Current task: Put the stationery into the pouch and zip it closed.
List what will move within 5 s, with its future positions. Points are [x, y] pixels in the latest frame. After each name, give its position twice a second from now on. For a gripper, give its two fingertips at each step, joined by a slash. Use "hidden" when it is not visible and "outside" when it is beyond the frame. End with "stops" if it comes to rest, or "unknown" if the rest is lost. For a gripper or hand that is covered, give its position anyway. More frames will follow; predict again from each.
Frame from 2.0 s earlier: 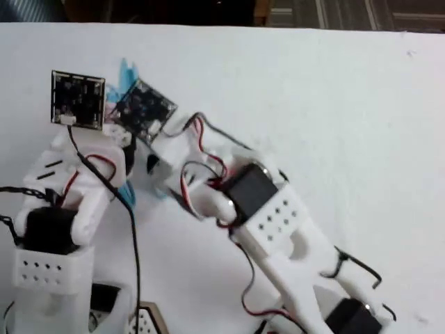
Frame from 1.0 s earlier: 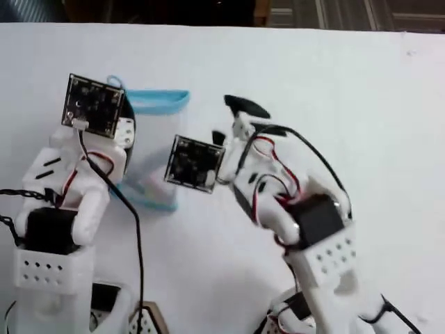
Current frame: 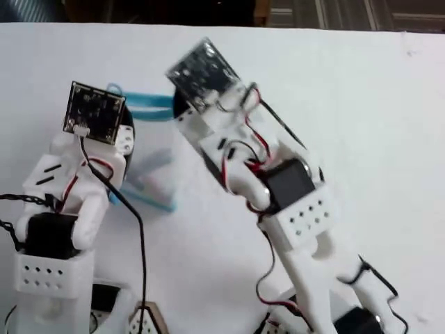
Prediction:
translucent pouch with blue trim: [139, 149] [138, 149] [129, 151] [126, 152] stops
left gripper: [115, 102]/[122, 103] [115, 102]/[122, 103] [89, 99]/[96, 99] [86, 100]/[96, 98] [87, 104]/[99, 103] [103, 126]/[110, 129] [37, 112]/[46, 116] [36, 105]/[40, 104] [57, 103]/[53, 94] [75, 101]/[66, 86] [84, 100]/[78, 86]
right gripper: [177, 93]/[196, 77] [152, 99]/[164, 93] [152, 108]/[159, 104] [146, 116]/[153, 111] [141, 123]/[147, 117] [137, 124]/[143, 119] [136, 125]/[143, 119] [139, 123]/[145, 118] [142, 121]/[148, 116] stops

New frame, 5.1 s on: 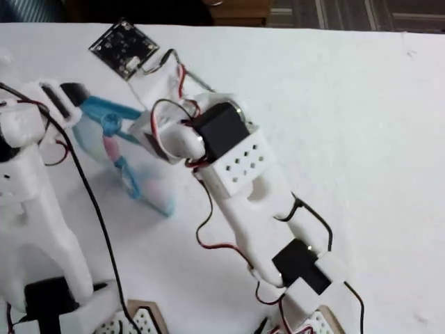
translucent pouch with blue trim: [126, 152] [126, 152] [119, 154] [117, 155] [110, 159] [104, 162] [106, 161] [111, 156] [113, 151] [114, 143] [116, 137]
left gripper: [86, 100]/[80, 86] [90, 104]/[86, 92] [85, 118]/[82, 108] [85, 116]/[83, 109] [80, 116]/[79, 109] [75, 118]/[74, 112] [75, 118]/[74, 112] [75, 117]/[74, 111] [74, 115]/[73, 109] [70, 114]/[69, 107] [67, 113]/[67, 106]
right gripper: [144, 120]/[150, 114] [143, 120]/[149, 114] [131, 125]/[138, 120] [131, 124]/[143, 115] [144, 161]/[159, 148] [123, 208]/[139, 196] [89, 216]/[103, 204] [79, 191]/[88, 177] [77, 179]/[84, 165] [72, 162]/[80, 151] [70, 146]/[80, 140]

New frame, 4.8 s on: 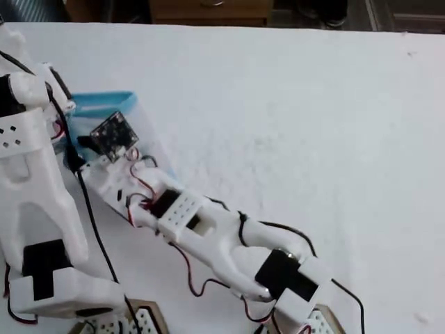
translucent pouch with blue trim: [115, 136] [117, 139] [116, 152] [114, 159] stops
left gripper: [67, 113]/[66, 106] [68, 113]/[67, 106] [72, 113]/[71, 107] [75, 113]/[74, 107] [76, 113]/[76, 107] [79, 113]/[78, 107] stops
right gripper: [67, 146]/[78, 139] [73, 146]/[83, 142] [124, 133]/[131, 128] [147, 129]/[152, 124] [165, 137]/[188, 113] [142, 192]/[168, 161] [99, 218]/[133, 181] [93, 207]/[117, 185] [103, 190]/[113, 184] [136, 173]/[143, 167] [140, 156]/[146, 150]

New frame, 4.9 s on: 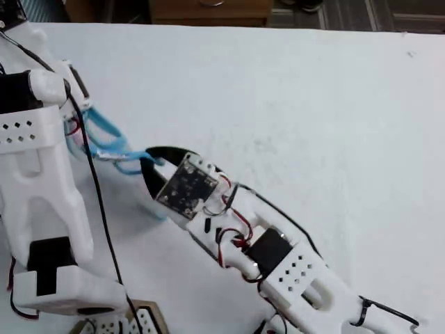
translucent pouch with blue trim: [115, 160] [115, 159] [115, 159] [119, 158] [123, 157] [124, 158] [123, 159] [123, 159] [123, 159] [123, 159] [126, 155]
left gripper: [82, 112]/[81, 106] [82, 112]/[81, 106] [82, 112]/[81, 106] [83, 112]/[82, 106] [90, 112]/[89, 106] [94, 112]/[93, 106] [93, 112]/[93, 106] [93, 112]/[92, 106] [93, 112]/[92, 106] [94, 112]/[93, 106] [102, 109]/[101, 102]
right gripper: [140, 156]/[147, 150] [139, 157]/[145, 150] [133, 175]/[159, 138] [145, 140]/[154, 127] [161, 140]/[169, 133] [172, 159]/[181, 153] [173, 175]/[186, 162] [174, 170]/[186, 157] [184, 162]/[196, 145] [204, 113]/[209, 109] [254, 86]/[261, 83]

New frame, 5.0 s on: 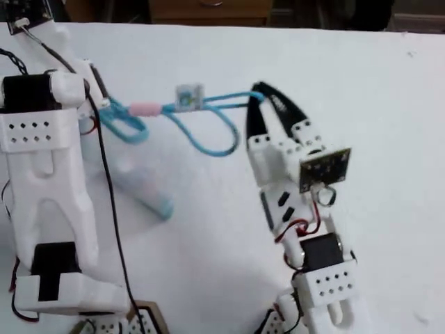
translucent pouch with blue trim: [126, 155] [131, 149] [135, 147] [142, 148] [148, 149] [144, 155] [139, 162] [136, 167] [136, 168] [152, 192] [179, 231]
left gripper: [102, 109]/[101, 102] [107, 101]/[106, 95] [109, 100]/[108, 94] [117, 99]/[116, 93] [125, 98]/[124, 92] [118, 102]/[118, 96] [111, 106]/[110, 100] [111, 108]/[110, 102] [115, 106]/[114, 100] [114, 103]/[113, 93] [109, 100]/[109, 83]
right gripper: [254, 86]/[261, 83] [303, 73]/[311, 72] [344, 72]/[352, 72] [366, 76]/[375, 77] [387, 80]/[397, 82] [360, 86]/[388, 86] [290, 121]/[343, 109] [219, 184]/[285, 155] [214, 225]/[271, 192] [241, 219]/[287, 195] [288, 182]/[324, 176]

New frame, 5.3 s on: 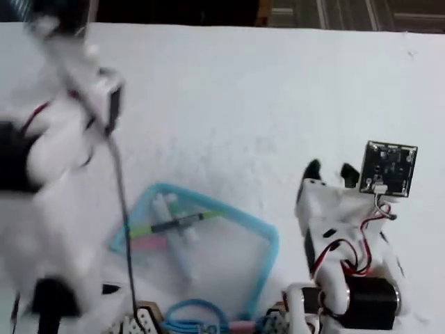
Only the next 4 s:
left gripper: [106, 97]/[106, 77] [80, 147]/[88, 146] [97, 195]/[104, 197] [109, 211]/[116, 213] [115, 217]/[122, 220] stops
right gripper: [316, 160]/[346, 164] [318, 174]/[326, 174] [295, 196]/[302, 196] [289, 214]/[295, 213] [286, 225]/[293, 223] [285, 229]/[292, 228] stops

